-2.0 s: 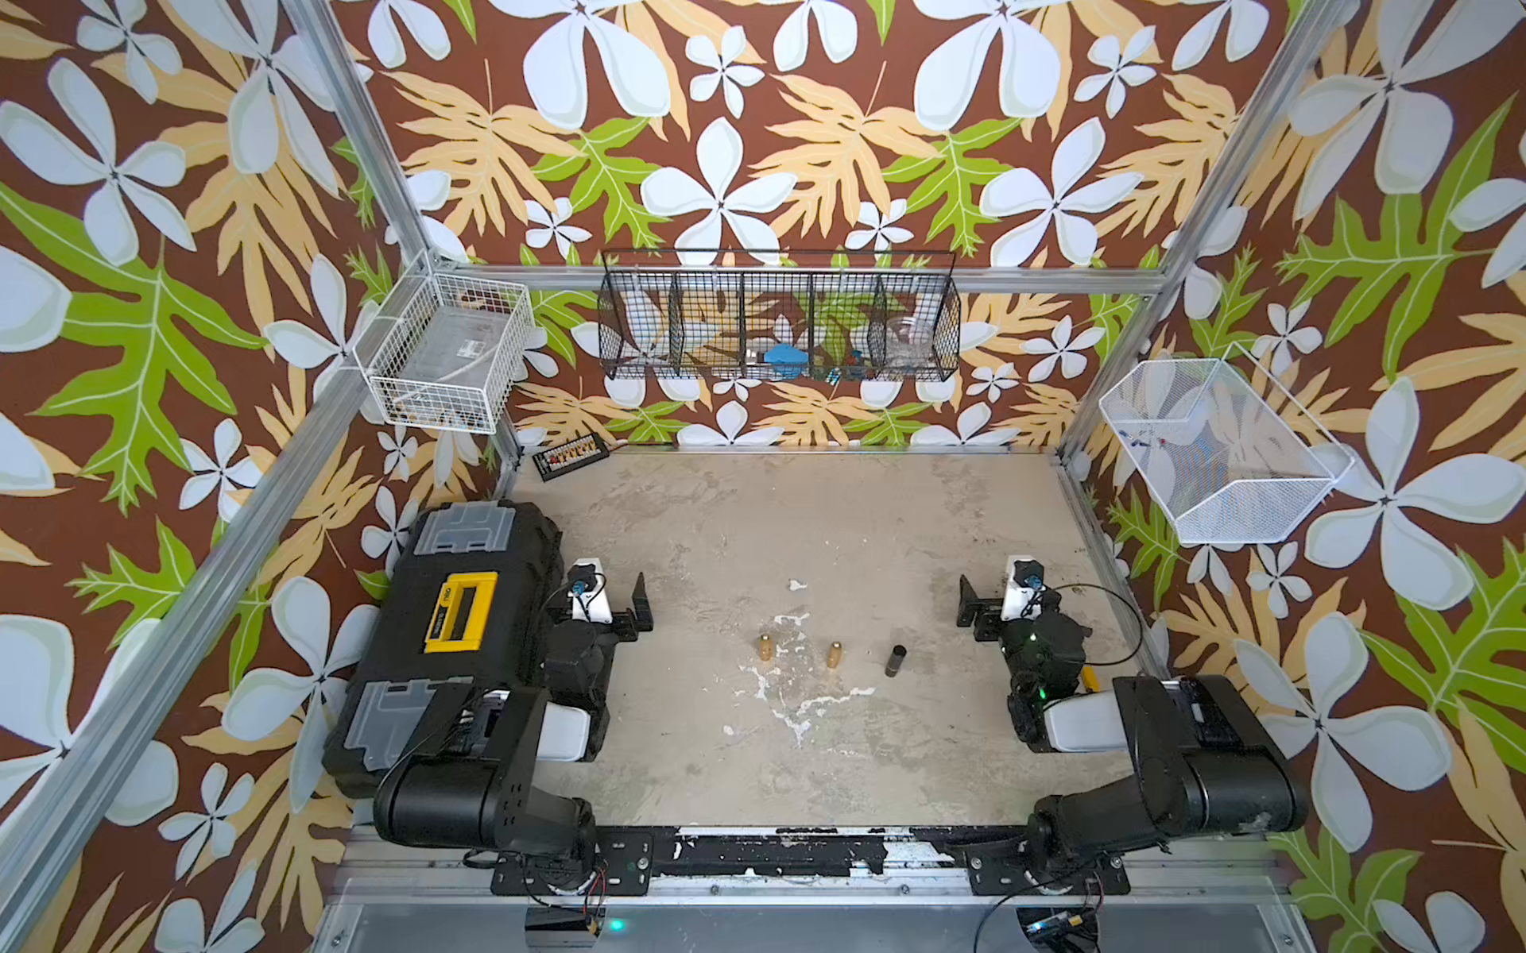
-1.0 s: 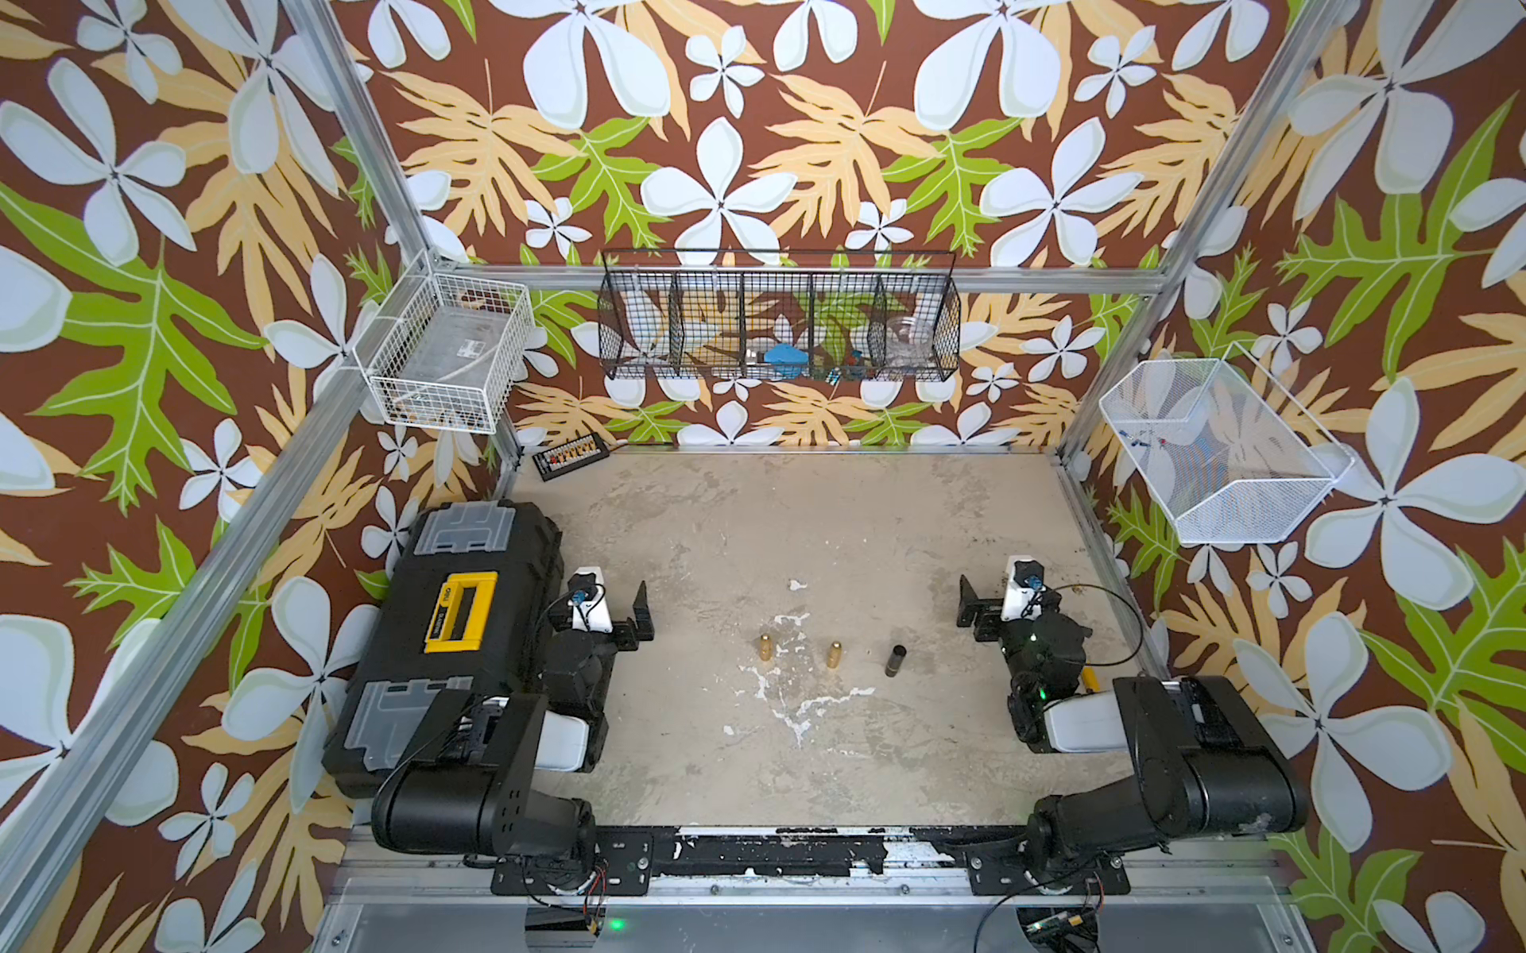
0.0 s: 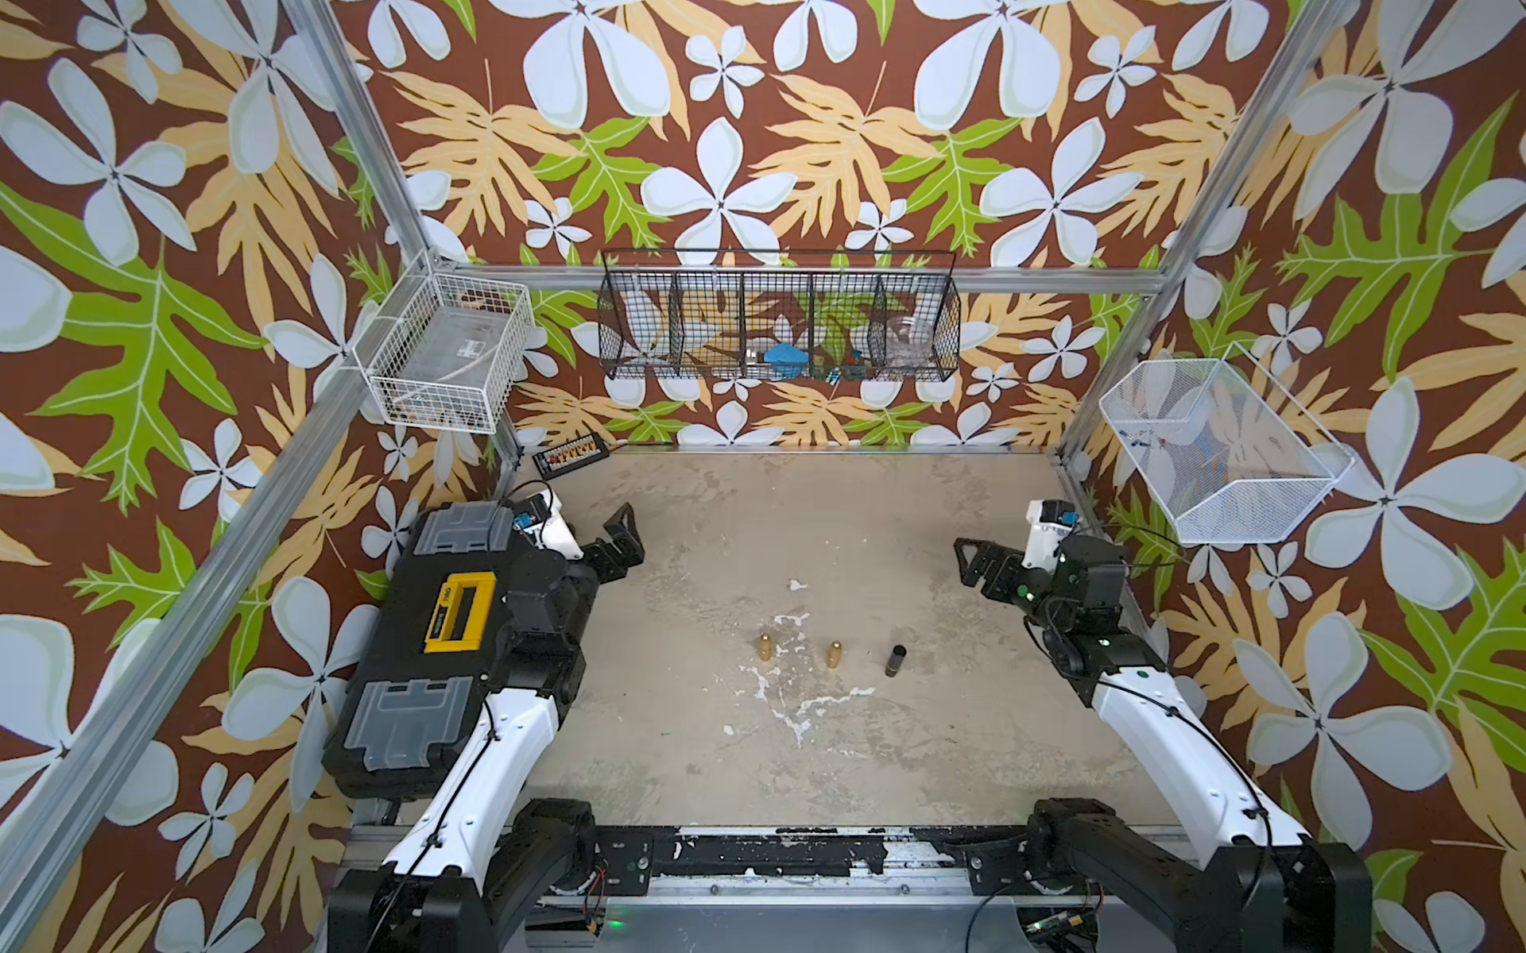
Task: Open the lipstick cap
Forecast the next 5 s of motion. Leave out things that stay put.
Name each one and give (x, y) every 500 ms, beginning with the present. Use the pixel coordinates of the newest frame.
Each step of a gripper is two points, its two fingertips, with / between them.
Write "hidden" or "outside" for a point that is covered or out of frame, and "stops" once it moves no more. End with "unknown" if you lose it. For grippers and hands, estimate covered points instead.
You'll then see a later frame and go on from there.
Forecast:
black lipstick cap: (897, 655) (897, 655) (897, 655) (897, 655) (897, 655) hidden hidden hidden (899, 600) (884, 595) (865, 589)
black lipstick body: (894, 665) (894, 665) (894, 665) (894, 665) (894, 665) (894, 665) (894, 665) (892, 663) (890, 620) (874, 601) (855, 596)
robot's left gripper: (576, 526)/(631, 508) (697, 558)/(733, 557) (761, 583)/(803, 595) (758, 593)/(800, 607) (755, 592)/(797, 607) (754, 593)/(796, 609) (754, 594)/(796, 610) (755, 592)/(797, 609) (757, 590)/(798, 611) (776, 588)/(803, 625) (781, 589)/(805, 633)
robot's right gripper: (958, 542)/(1004, 555) (916, 596)/(957, 600) (900, 614)/(940, 608) (903, 621)/(942, 613) (895, 656)/(928, 649) (884, 659)/(912, 653) (886, 654)/(906, 650) (890, 651)/(900, 649) (895, 610)/(905, 608) (871, 577)/(880, 573) (861, 579)/(869, 575)

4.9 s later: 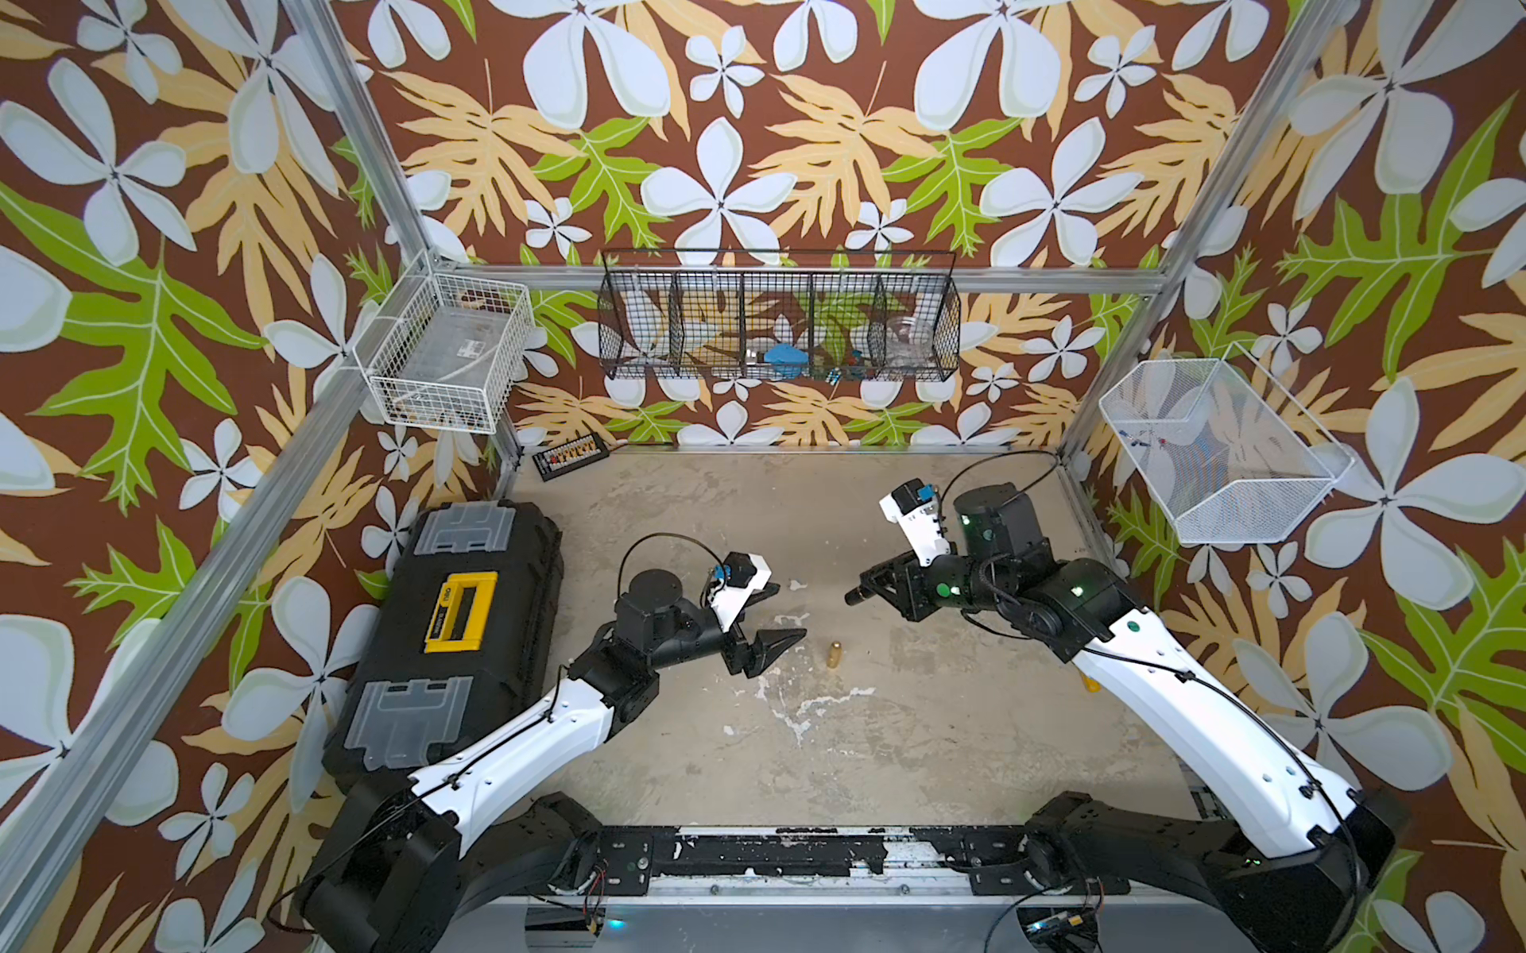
black lipstick cap: (866, 588) (858, 593) (842, 605) (839, 604) (837, 603) (835, 601) (839, 596) (859, 571) (892, 581) hidden hidden
black lipstick body: (856, 596) (846, 600) (830, 612) (827, 611) (825, 610) (823, 610) (823, 610) (820, 612) (814, 610) (798, 617) (794, 617)
robot's left gripper: (780, 590)/(804, 633) (793, 592)/(814, 636) (820, 594)/(833, 622) (828, 606)/(834, 622) (828, 612)/(833, 627) (826, 611)/(832, 625) (826, 608)/(832, 622) (822, 612)/(828, 626) (812, 614)/(819, 628) (798, 619)/(805, 634) (794, 617)/(802, 631)
robot's right gripper: (862, 579)/(870, 575) (852, 585)/(859, 581) (835, 597)/(842, 593) (826, 599)/(833, 594) (824, 601)/(837, 593) (823, 597)/(835, 589) (827, 590)/(835, 585) (852, 561)/(861, 556) (887, 569)/(898, 567) (901, 595)/(912, 593) (887, 606)/(897, 605)

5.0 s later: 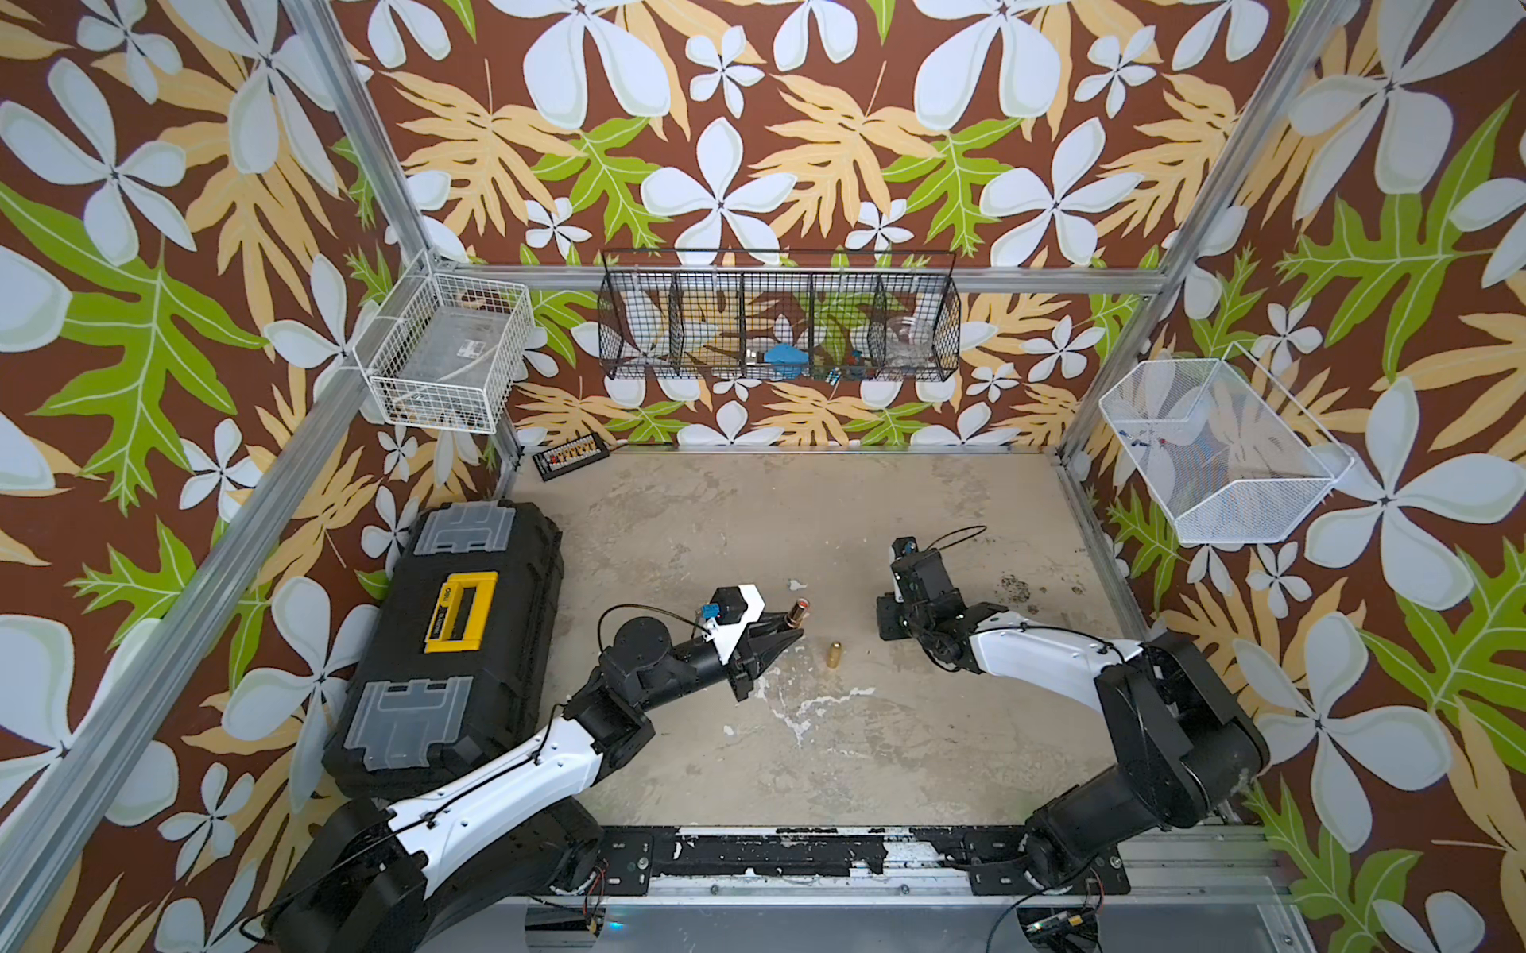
robot's right gripper: (887, 606)/(897, 605) (885, 616)/(896, 615) (885, 614)/(898, 612) (879, 590)/(905, 586) (874, 572)/(895, 554) (815, 629)/(827, 589) (799, 636)/(806, 606) (795, 635)/(799, 616) stops

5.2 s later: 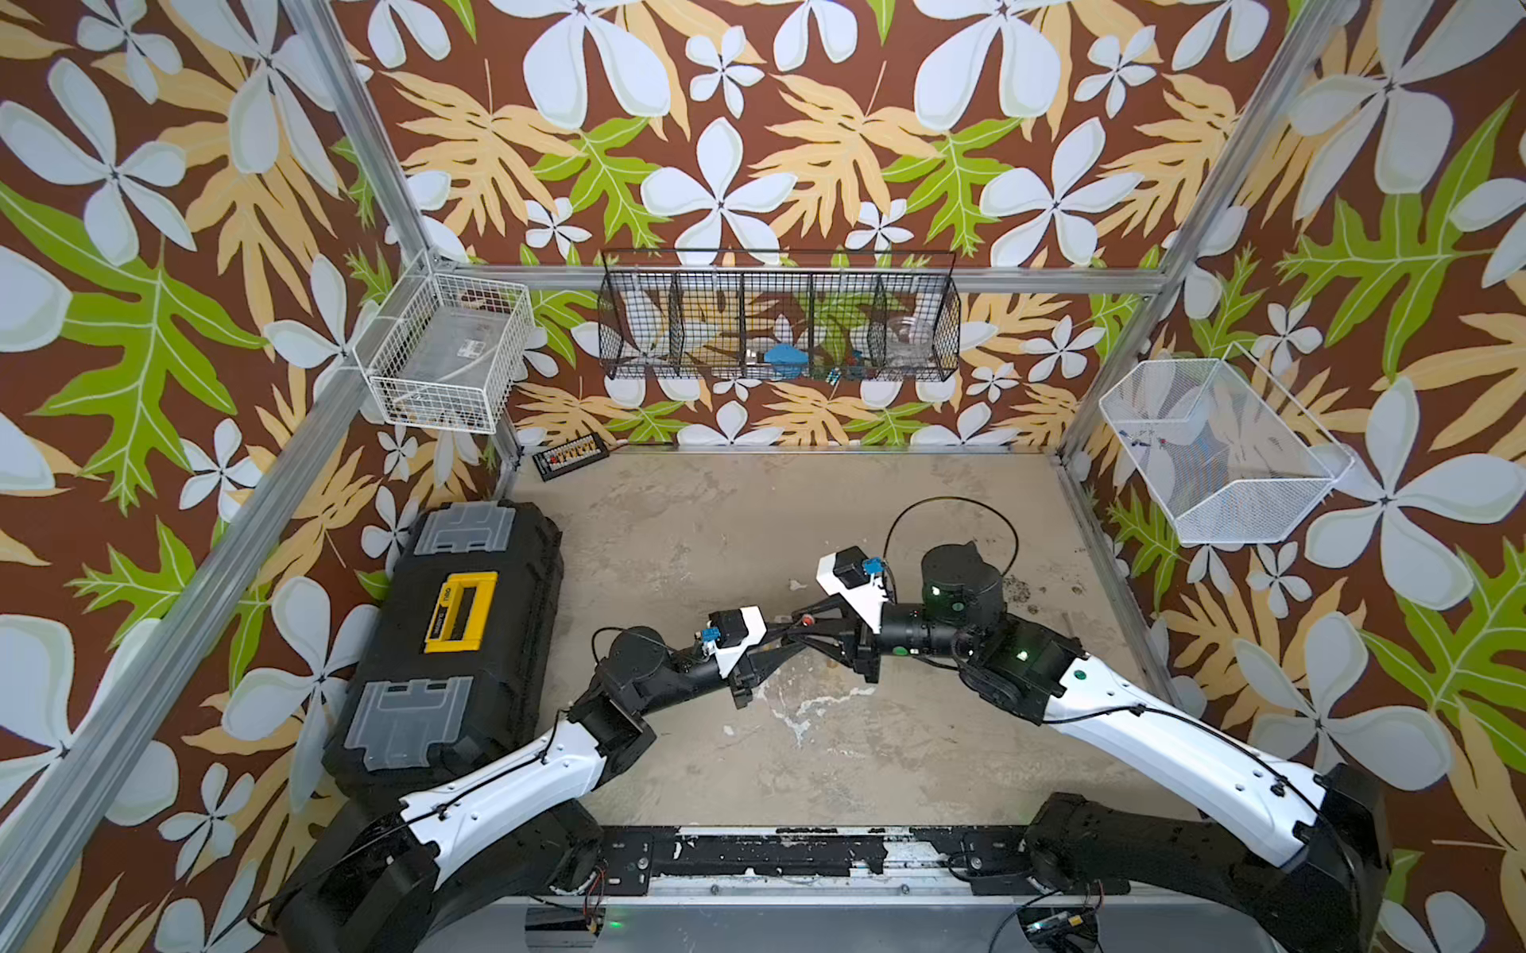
black lipstick body: (801, 627) (801, 627) (826, 620) (851, 615) hidden hidden hidden hidden hidden hidden hidden
robot's left gripper: (798, 626)/(805, 642) (799, 625)/(805, 641) (795, 615)/(811, 656) (792, 617)/(809, 658) (790, 616)/(808, 658) (779, 600)/(808, 652) (786, 599)/(817, 656) (786, 599)/(818, 658) (786, 601)/(817, 660) (759, 582)/(802, 631) (723, 574)/(777, 612)
robot's right gripper: (789, 634)/(792, 620) (790, 630)/(793, 620) (798, 622)/(802, 612) (865, 609)/(873, 604) (903, 626)/(912, 625) (906, 630)/(914, 628) (903, 631)/(913, 630) (898, 628)/(915, 625) (891, 622)/(919, 616) (868, 605)/(889, 592) (831, 647)/(850, 628)

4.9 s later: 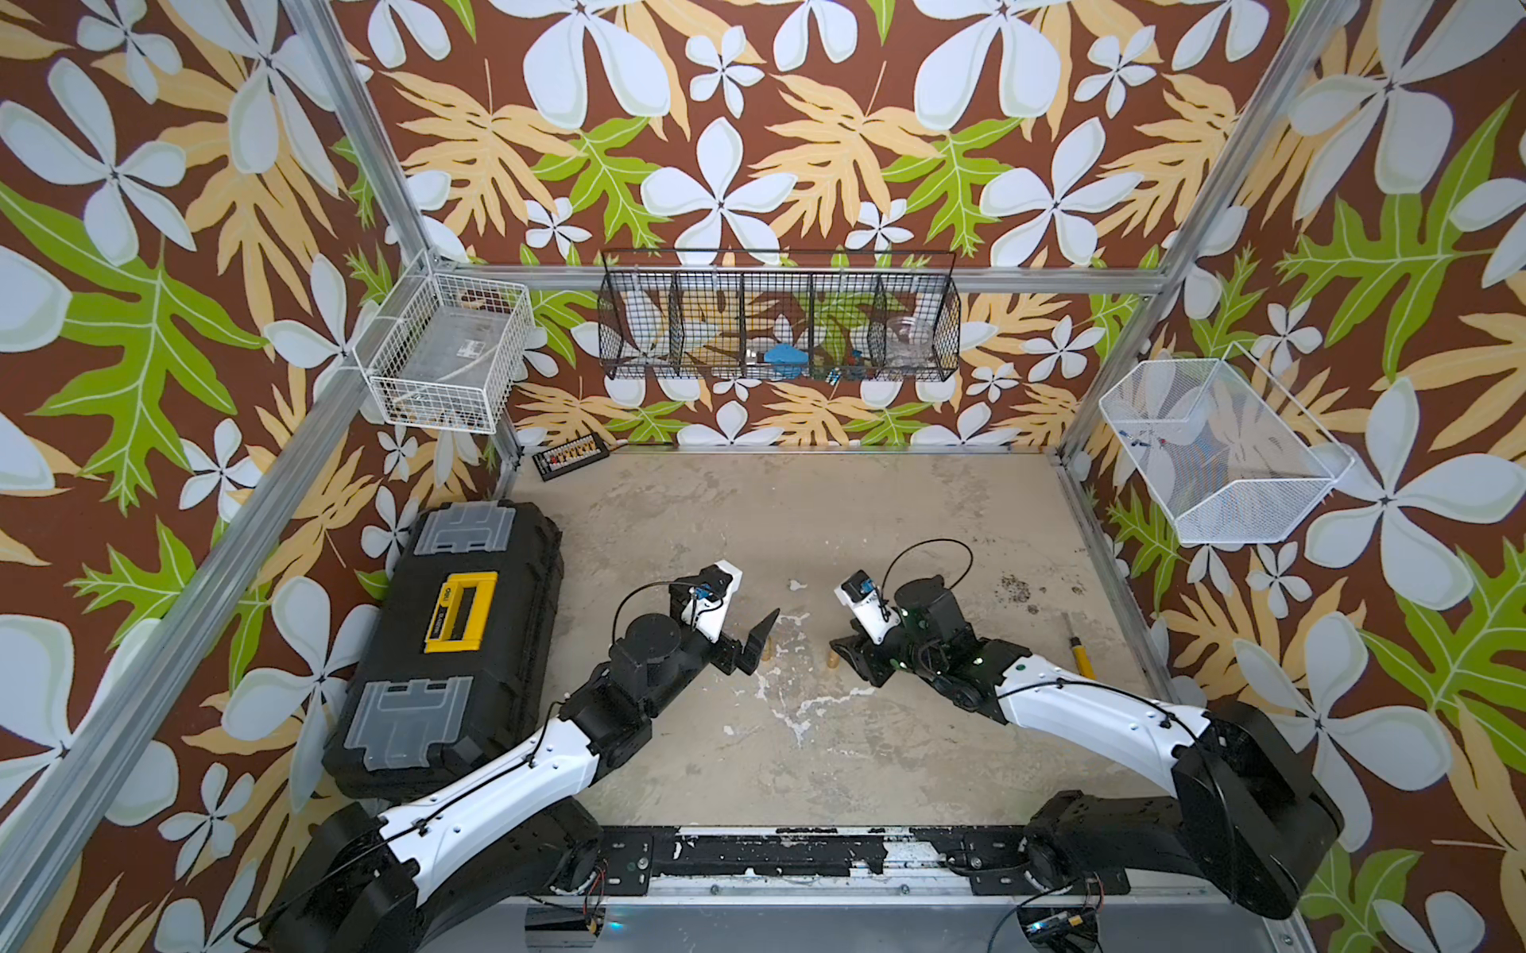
gold lipstick cap: (835, 648) (835, 648) (835, 646) (833, 610) (825, 596) (815, 619) (811, 624) (811, 624) (811, 624) (815, 618) (821, 607)
gold lipstick body: (832, 658) (832, 658) (832, 656) (826, 619) (815, 603) (804, 629) stops
robot's left gripper: (723, 574)/(777, 612) (721, 573)/(776, 610) (721, 573)/(776, 611) (735, 580)/(785, 621) (782, 606)/(811, 653) (796, 614)/(816, 650) (802, 622)/(813, 646) stops
robot's right gripper: (832, 645)/(851, 626) (825, 653)/(840, 639) (826, 655)/(833, 647) (823, 613)/(830, 606) (821, 594)/(827, 586) (808, 625)/(812, 616) (804, 632)/(808, 622) (803, 631)/(807, 622) (804, 632)/(808, 623) (808, 629)/(813, 619) (811, 614)/(816, 605)

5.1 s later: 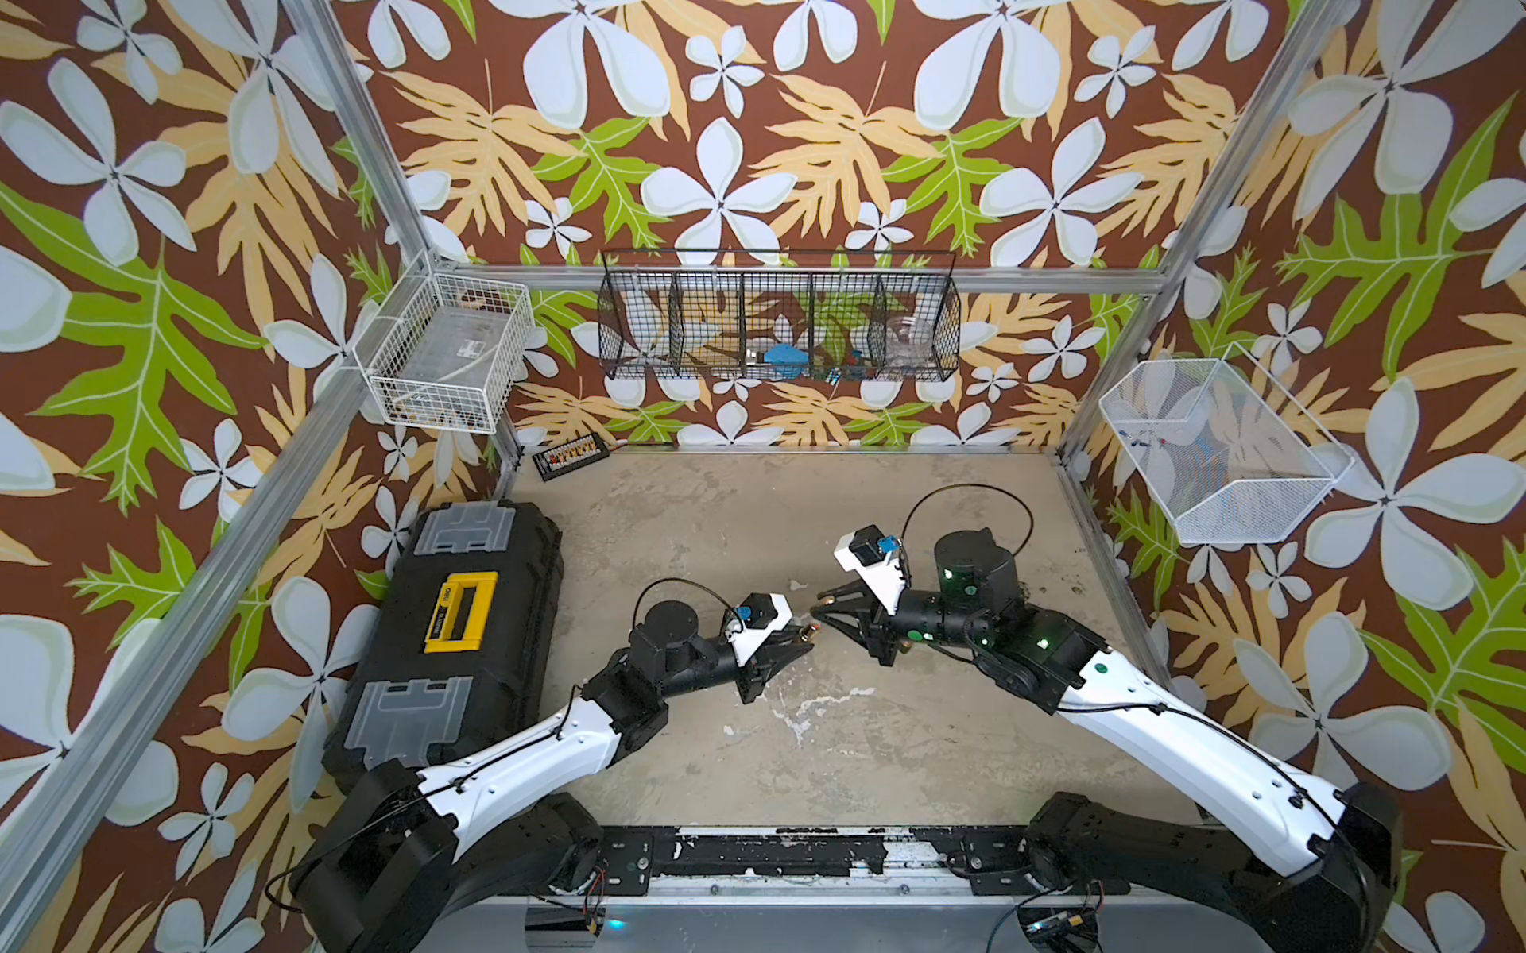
gold lipstick cap: (823, 605) (849, 584) hidden hidden hidden hidden (835, 619) (835, 619) (835, 619) hidden hidden
robot's right gripper: (813, 611)/(818, 601) (837, 597)/(845, 590) (831, 618)/(839, 613) (830, 625)/(839, 620) (829, 622)/(839, 618) (826, 623)/(844, 615) (830, 604)/(853, 593) (836, 599)/(852, 578) (793, 635)/(800, 605) (784, 648)/(789, 621) (786, 643)/(789, 629)

